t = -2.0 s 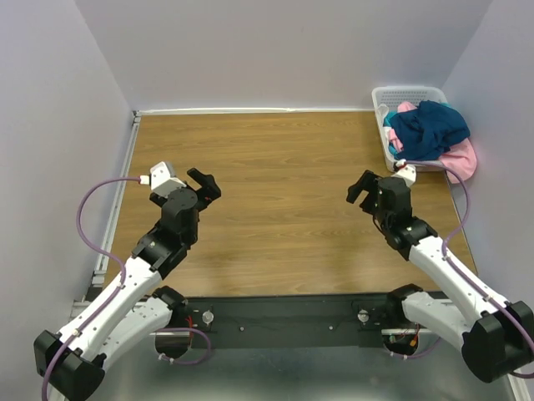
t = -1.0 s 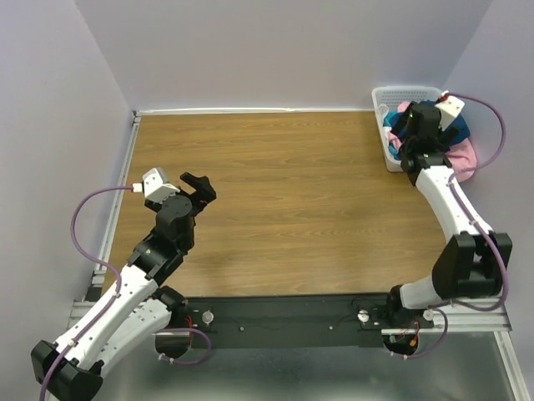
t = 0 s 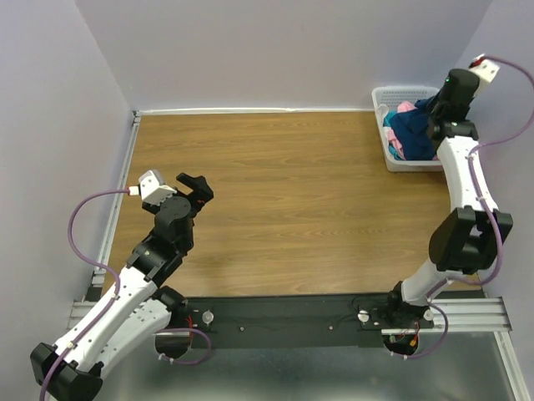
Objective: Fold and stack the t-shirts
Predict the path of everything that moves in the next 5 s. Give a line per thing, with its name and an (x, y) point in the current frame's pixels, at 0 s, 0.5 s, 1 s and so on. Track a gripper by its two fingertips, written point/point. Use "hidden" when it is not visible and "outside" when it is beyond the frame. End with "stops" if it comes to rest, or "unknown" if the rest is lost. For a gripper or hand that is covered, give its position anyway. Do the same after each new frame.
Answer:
dark blue t-shirt: (424, 129) (406, 101) (276, 150) (259, 200) (261, 201) (262, 202) (262, 203) (265, 183) (270, 149) (259, 137) (258, 111)
robot's left gripper: (179, 193)/(201, 177) (177, 192)/(200, 176) (176, 194)/(198, 177) (189, 195)/(211, 180) (184, 209)/(205, 193) (200, 207)/(217, 197) (210, 200)/(210, 200) (203, 162)/(203, 162) (129, 106)/(129, 106) (91, 74)/(91, 74) (158, 20)/(158, 20)
robot's right gripper: (443, 101)/(443, 102) (393, 23)/(393, 23) (304, 52)/(304, 52) (329, 168)/(329, 168) (344, 183)/(344, 183) (349, 185)/(349, 185) (351, 184)/(351, 184) (353, 166)/(353, 166) (387, 100)/(387, 100) (398, 64)/(398, 64) (347, 47)/(347, 47)

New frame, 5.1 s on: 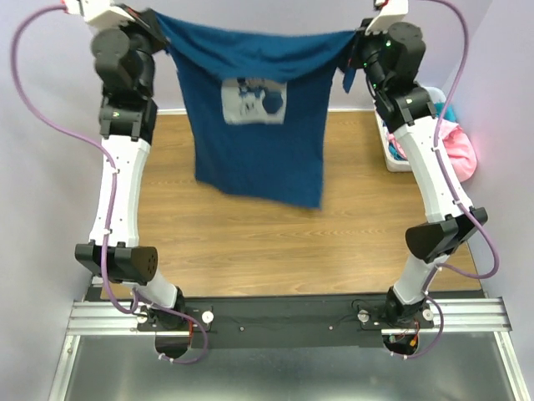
dark blue t-shirt: (258, 106) (258, 119) (257, 185) (257, 185) (251, 188) (244, 191) (239, 209) (239, 210) (245, 210) (268, 205) (277, 204)
robot's left gripper: (146, 9)/(146, 9) (150, 122)/(150, 122) (159, 216)/(174, 194) (171, 199)/(188, 180) (205, 203)/(224, 189) (205, 196)/(225, 183) (198, 195)/(218, 181) (188, 208)/(208, 193) (197, 193)/(217, 180) (239, 160)/(261, 152) (243, 165)/(265, 160)
robot's right gripper: (352, 37)/(352, 37) (353, 115)/(353, 115) (331, 201)/(355, 202) (326, 196)/(351, 198) (308, 209)/(332, 210) (274, 249)/(298, 243) (241, 267)/(263, 249) (277, 170)/(302, 168) (300, 179)/(324, 179) (322, 215)/(347, 220) (312, 223)/(338, 226)

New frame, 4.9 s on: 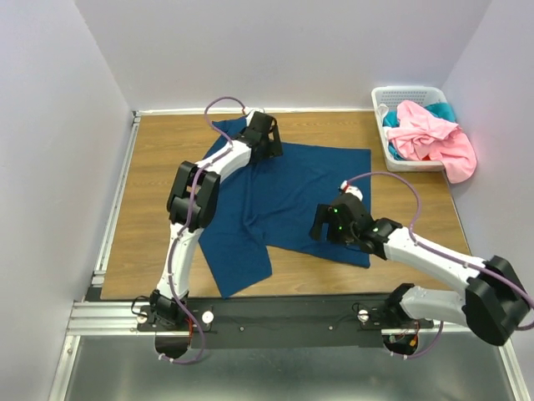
dark blue t-shirt: (279, 204) (271, 204) (266, 205) (268, 201) (269, 196) (270, 192) stops
robot's left gripper: (253, 157)/(275, 153) (209, 179)/(231, 171) (201, 185)/(223, 176) (208, 168)/(230, 160) (217, 159)/(238, 151) (219, 154)/(240, 147) (228, 185)/(253, 178) (224, 254)/(250, 245) (225, 278)/(251, 270) (227, 280)/(243, 275) (236, 276)/(239, 275)
robot's right gripper: (311, 232)/(336, 235) (324, 196)/(351, 203) (326, 174)/(351, 180) (326, 169)/(350, 173) (326, 164)/(349, 169) (327, 156)/(350, 160) (332, 159)/(356, 167) (334, 170)/(357, 179) (334, 172)/(357, 180) (335, 172)/(358, 180) (338, 170)/(362, 178)

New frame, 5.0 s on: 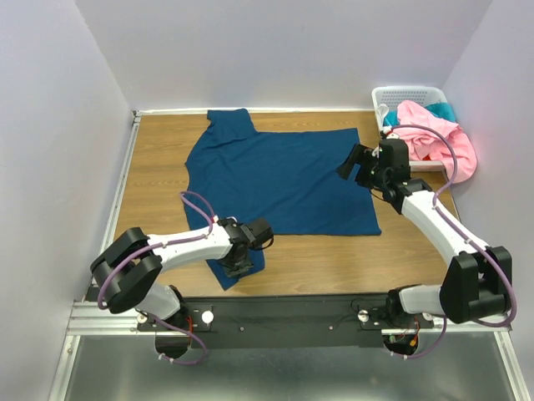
dark blue t-shirt: (270, 190) (271, 187) (274, 182) (274, 181) (274, 181) (274, 184) (275, 182) (276, 176) (276, 171) stops
robot's left gripper: (237, 276)/(238, 275) (240, 264)/(240, 264) (239, 244)/(239, 244) (233, 238)/(233, 238) (230, 240)/(230, 240) (224, 248)/(224, 248) (226, 239)/(226, 239) (218, 198)/(218, 198) (218, 176)/(218, 176) (221, 162)/(221, 162) (221, 155)/(227, 154)
robot's right gripper: (338, 170)/(362, 178) (343, 179)/(366, 188) (353, 212)/(375, 226) (357, 221)/(377, 236) (368, 226)/(373, 230) (375, 232)/(375, 232) (378, 227)/(378, 227) (378, 211)/(378, 211) (375, 191)/(375, 191) (370, 185)/(370, 185) (369, 181)/(372, 183)

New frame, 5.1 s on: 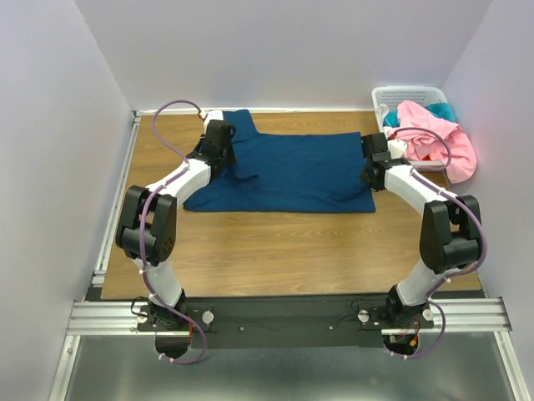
dark blue t-shirt: (276, 170) (276, 170) (276, 170) (276, 170) (275, 170) (273, 171) (274, 177) (275, 189) (275, 198) stops
robot's left gripper: (218, 155)/(228, 154) (209, 164)/(234, 158) (216, 190)/(238, 183) (215, 190)/(238, 183) (214, 192)/(236, 185) (212, 196)/(235, 189) (210, 201)/(233, 193) (207, 217)/(229, 207) (211, 228)/(234, 218) (223, 213)/(245, 203) (231, 201)/(253, 192)
robot's right gripper: (368, 180)/(373, 183) (345, 172)/(369, 182) (331, 186)/(354, 195) (331, 190)/(354, 199) (332, 162)/(354, 172) (338, 174)/(361, 184) (336, 194)/(359, 204) (345, 215)/(368, 228) (349, 221)/(374, 232) (347, 217)/(371, 226) (347, 217)/(371, 226)

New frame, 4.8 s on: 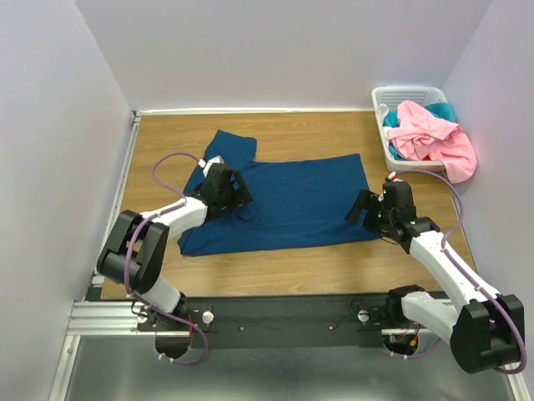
robot's left gripper: (228, 206)/(250, 197) (234, 189)/(256, 180) (232, 177)/(255, 169) (220, 210)/(236, 204) (223, 208)/(231, 205) (223, 206)/(230, 203) (226, 204)/(226, 204) (225, 191)/(225, 191) (224, 174)/(224, 174) (211, 176)/(232, 167) (233, 181)/(256, 175)

